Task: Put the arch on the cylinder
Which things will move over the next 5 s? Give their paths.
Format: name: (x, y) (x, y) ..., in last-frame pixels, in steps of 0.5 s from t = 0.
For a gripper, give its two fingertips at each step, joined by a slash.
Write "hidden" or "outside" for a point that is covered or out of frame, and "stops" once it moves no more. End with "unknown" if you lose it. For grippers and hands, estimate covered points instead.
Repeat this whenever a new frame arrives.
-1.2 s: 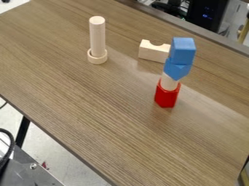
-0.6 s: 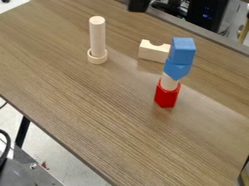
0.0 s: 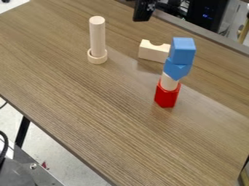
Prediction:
wooden arch block: (155, 52) (155, 52) (155, 52) (155, 52) (156, 48) (158, 44) (159, 39) hidden hidden hidden hidden
black robot gripper: (141, 20)/(131, 0) (145, 40)/(138, 23) (145, 53)/(140, 36) (148, 53)/(144, 37) (152, 49)/(149, 34) (156, 45)/(154, 32) (160, 40)/(158, 30) outside outside outside outside

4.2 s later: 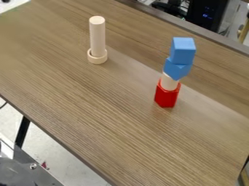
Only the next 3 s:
wooden arch block: hidden hidden (105, 7) (104, 7) (101, 4) (95, 8) (94, 11)
black robot gripper: outside outside (109, 8)/(103, 0) (107, 8)/(102, 1) (105, 6)/(99, 0) (98, 9)/(94, 2) (98, 13)/(93, 4)

